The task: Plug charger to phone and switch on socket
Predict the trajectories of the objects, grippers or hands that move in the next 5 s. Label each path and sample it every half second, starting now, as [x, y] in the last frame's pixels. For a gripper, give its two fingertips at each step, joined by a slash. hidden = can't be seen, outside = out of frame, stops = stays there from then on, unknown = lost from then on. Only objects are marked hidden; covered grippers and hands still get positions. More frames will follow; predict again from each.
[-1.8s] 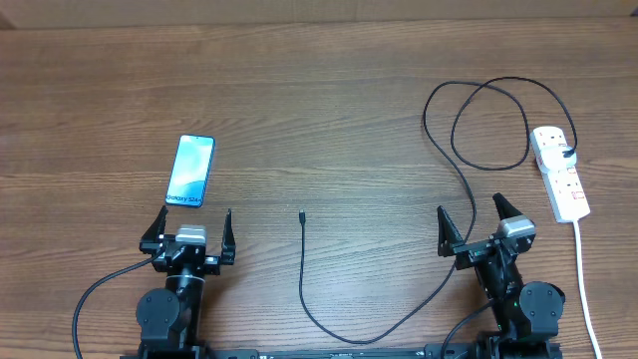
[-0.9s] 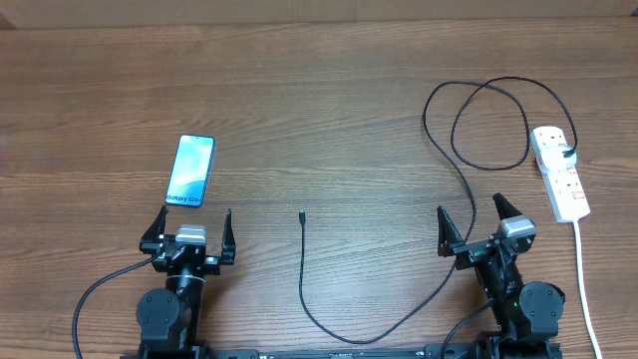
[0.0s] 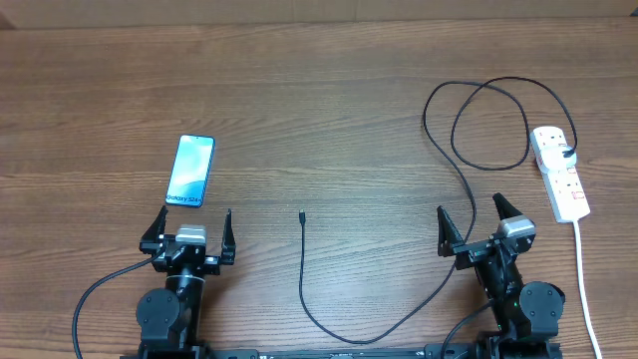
robot's left gripper: [168, 208]/[223, 213] [168, 208]/[223, 213] [168, 208]/[223, 213] [157, 201]/[217, 203] [116, 183]/[189, 188] [131, 105]/[202, 108] [183, 109]/[229, 103] [220, 135]/[220, 135] [170, 151]/[221, 148] [175, 174]/[222, 176] [165, 175]/[210, 175]

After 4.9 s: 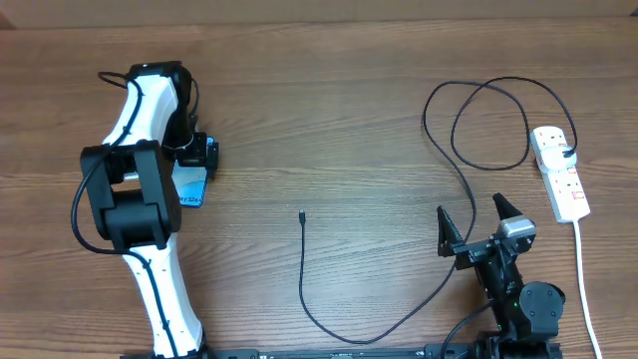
blue smartphone: [190, 171] [191, 171] [194, 171] [202, 172] [224, 171] [228, 171] [228, 171] [228, 171] [227, 171] [226, 172] [233, 173]
robot's left gripper: [165, 177]/[210, 176] [174, 173]/[218, 171] [176, 173]/[219, 172] [190, 178]/[230, 172] [213, 178]/[255, 172] [213, 173]/[255, 164] [212, 172]/[254, 164] [208, 173]/[248, 165] [210, 172]/[243, 166] [212, 172]/[240, 167] [219, 172]/[246, 167]

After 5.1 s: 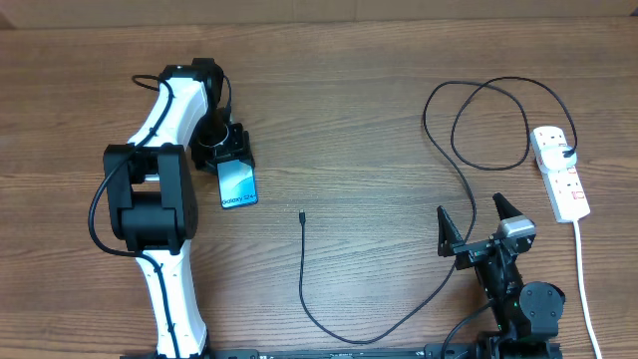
blue smartphone: [234, 173] [244, 154] [257, 141] [277, 140] [304, 146] [357, 176] [369, 183] stops
robot's left gripper: [222, 171]/[249, 165] [230, 153]/[257, 145] [237, 138]/[266, 128] [263, 142]/[292, 135] [280, 147]/[311, 142] [279, 146]/[308, 142] [277, 145]/[288, 144] [290, 148]/[290, 148] [330, 156]/[363, 172] [351, 157]/[377, 189] [345, 167]/[366, 200]
robot's right gripper: [442, 208]/[494, 196] [442, 208]/[494, 196] [425, 219]/[468, 199] [424, 186]/[458, 171] [372, 167]/[390, 163] [340, 179]/[368, 175] [365, 180]/[404, 185] [402, 167]/[443, 183] [455, 164]/[492, 192] stops

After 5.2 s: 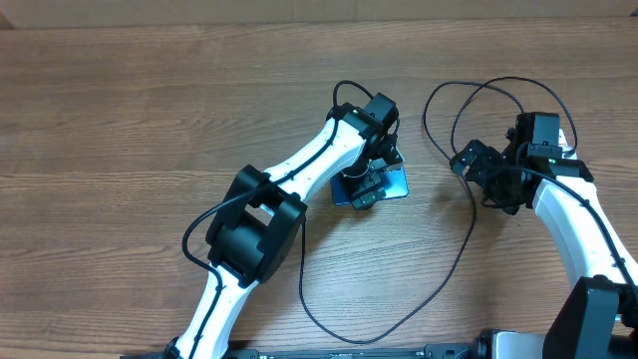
blue smartphone: [370, 183] [369, 185] [369, 187] [369, 187] [369, 189] [366, 192] [363, 184] [360, 176] [354, 133] [347, 122] [346, 123]
robot's left gripper: [346, 169]/[366, 205] [355, 171]/[370, 200] [341, 175]/[362, 210] [356, 168]/[377, 204] [360, 171]/[380, 207] [358, 180]/[371, 205] [355, 178]/[372, 199] [351, 165]/[370, 176] [350, 132]/[357, 127] [346, 127]/[349, 113] [346, 129]/[348, 114]
robot's right gripper: [454, 163]/[490, 191] [454, 163]/[490, 191] [454, 163]/[490, 191] [454, 163]/[490, 191] [454, 163]/[490, 191] [454, 163]/[490, 191] [454, 163]/[490, 191] [454, 163]/[490, 191] [454, 163]/[490, 191] [450, 157]/[485, 184] [426, 166]/[449, 184]

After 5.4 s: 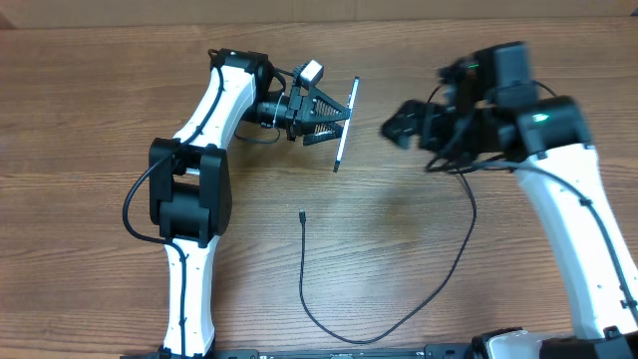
blue smartphone: [346, 124] hidden hidden hidden hidden hidden hidden [373, 103] [367, 107] [363, 109] [357, 130]
robot's left gripper: [346, 129]/[349, 114] [348, 130]/[350, 114] [348, 130]/[350, 114] [347, 129]/[350, 112] [344, 126]/[346, 105] [345, 127]/[346, 107] [338, 111]/[340, 92] [301, 94]/[306, 98] [298, 110]/[316, 107] [325, 122]/[352, 122] [284, 120]/[328, 113]
robot's right gripper: [381, 134]/[423, 145] [323, 148]/[365, 151] [330, 138]/[347, 140] [339, 136]/[340, 136] [359, 119]/[359, 119] [363, 126]/[363, 126] [347, 129]/[347, 129] [363, 121]/[363, 121] [359, 123]/[359, 123] [355, 126]/[355, 126] [353, 145]/[353, 145]

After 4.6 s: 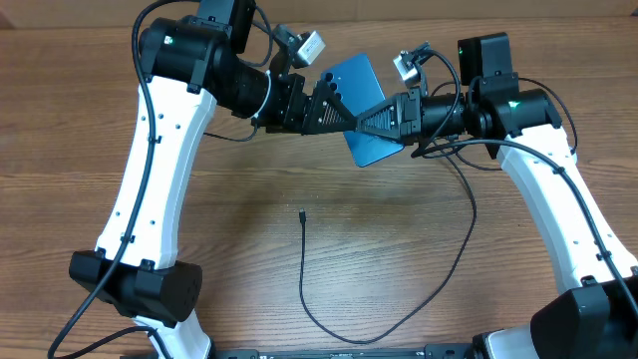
blue smartphone: [362, 110] [356, 136] hidden hidden hidden hidden hidden hidden hidden [333, 120] hidden
robot's left gripper: [319, 124]/[349, 123] [281, 119]/[326, 110] [283, 132]/[325, 117] [305, 131]/[339, 112] [315, 124]/[335, 112] [318, 123]/[326, 118] [313, 113]/[334, 102] [316, 112]/[325, 107] [317, 112]/[325, 107] [329, 99]/[330, 98] [336, 106]/[337, 105]
robot's right gripper: [356, 127]/[356, 127] [349, 153]/[349, 153] [336, 175]/[336, 175] [340, 161]/[340, 161] [332, 158]/[332, 158] [333, 159]/[333, 159] [337, 147]/[337, 147] [340, 143]/[340, 143] [341, 142]/[341, 142] [316, 149]/[339, 129] [297, 154]/[338, 120]

